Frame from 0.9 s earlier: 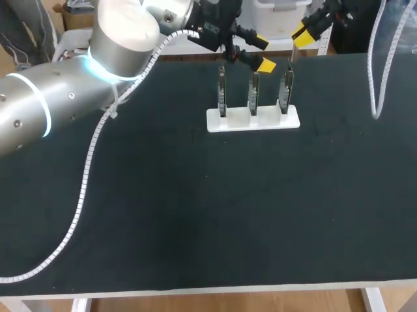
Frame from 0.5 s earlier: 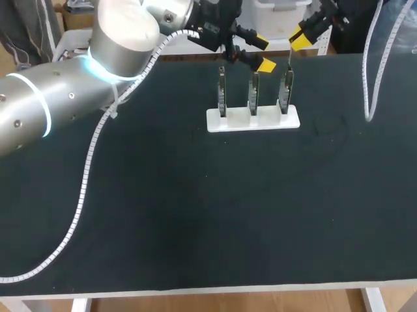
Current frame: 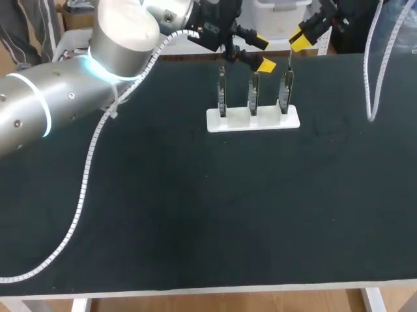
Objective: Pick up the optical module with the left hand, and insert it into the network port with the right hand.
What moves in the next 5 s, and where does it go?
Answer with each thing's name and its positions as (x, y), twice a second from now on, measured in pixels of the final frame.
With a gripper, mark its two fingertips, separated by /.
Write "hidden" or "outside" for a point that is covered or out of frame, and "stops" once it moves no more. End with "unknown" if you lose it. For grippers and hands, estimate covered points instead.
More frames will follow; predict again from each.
right gripper: (293, 49)/(291, 44) (293, 50)/(291, 45) (293, 51)/(291, 46) (291, 52)/(290, 47) (291, 53)/(289, 48) (291, 55)/(289, 50) (291, 56)/(290, 51) (292, 57)/(290, 52) (292, 60)/(289, 51) (293, 61)/(289, 49) (295, 55)/(293, 47)

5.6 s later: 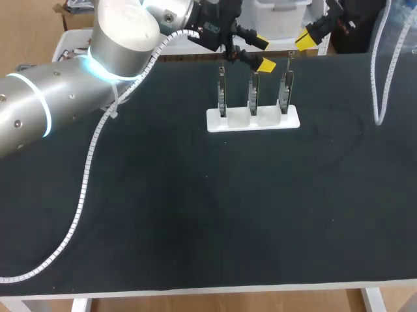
small silver optical module: (290, 60) (290, 60) (290, 60) (289, 61) (289, 65) (288, 69) stops
left gripper: (274, 68)/(267, 47) (274, 68)/(267, 47) (274, 68)/(267, 47) (274, 68)/(267, 47) (274, 68)/(267, 47) (274, 68)/(267, 47) (274, 68)/(267, 47) (274, 68)/(267, 47) (274, 68)/(267, 47) (273, 65)/(267, 44) (265, 56)/(258, 33)
right gripper: (298, 47)/(296, 44) (295, 45)/(293, 43) (292, 47)/(290, 45) (290, 50)/(288, 48) (288, 55)/(286, 52) (287, 60)/(286, 56) (287, 61)/(286, 57) (287, 61)/(286, 58) (287, 61)/(286, 58) (288, 55)/(287, 52) (294, 43)/(293, 41)

